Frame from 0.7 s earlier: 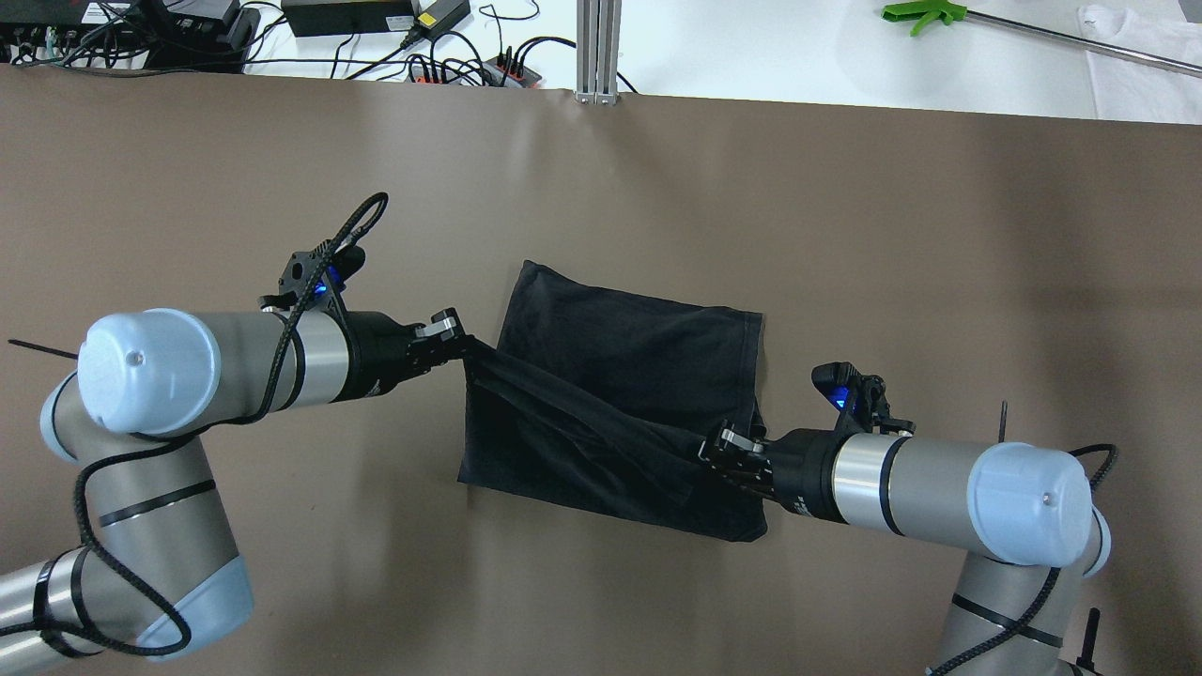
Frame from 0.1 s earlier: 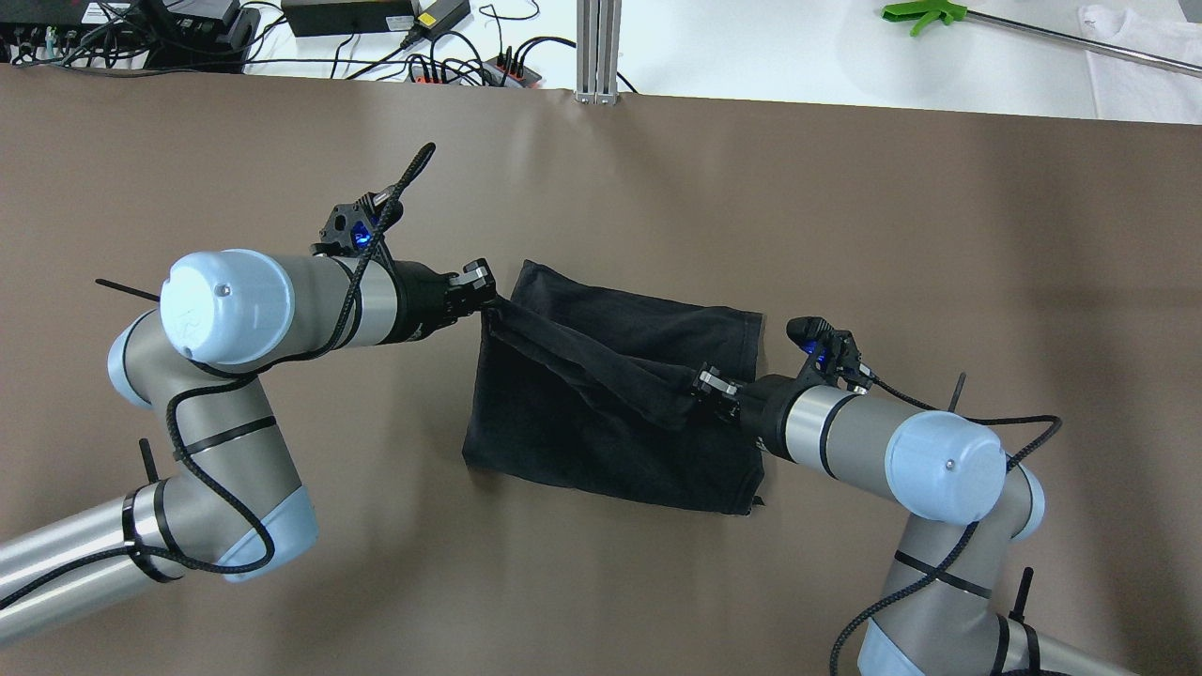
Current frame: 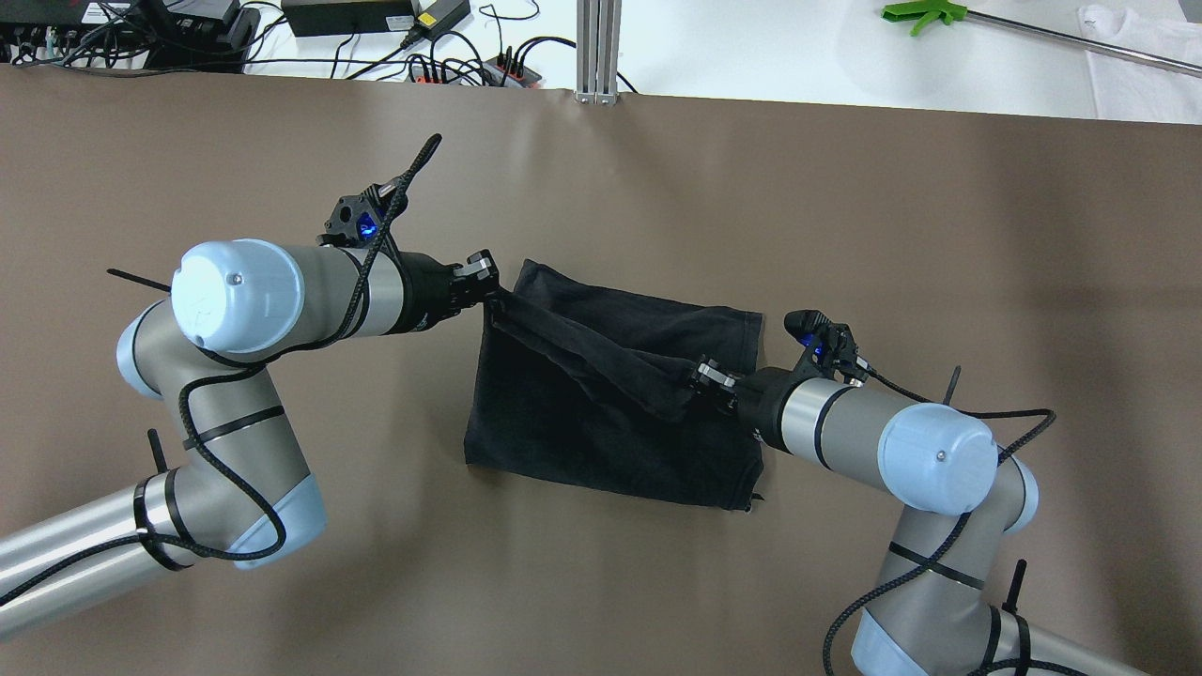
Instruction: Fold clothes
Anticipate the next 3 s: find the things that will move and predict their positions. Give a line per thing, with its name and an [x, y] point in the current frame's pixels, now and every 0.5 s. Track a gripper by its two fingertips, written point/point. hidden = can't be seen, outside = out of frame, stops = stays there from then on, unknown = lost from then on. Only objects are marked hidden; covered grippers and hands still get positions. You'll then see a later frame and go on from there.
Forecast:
robot's left gripper: [497, 290]/[499, 289] [494, 274]/[495, 273] [492, 267]/[505, 258] [440, 238]/[491, 202] [330, 194]/[385, 155] [134, 139]/[202, 120] outside
robot's right gripper: [684, 376]/[689, 379] [680, 350]/[685, 353] [680, 335]/[700, 349] [655, 317]/[703, 350] [650, 321]/[707, 346] [862, 265]/[929, 257] [1131, 244]/outside

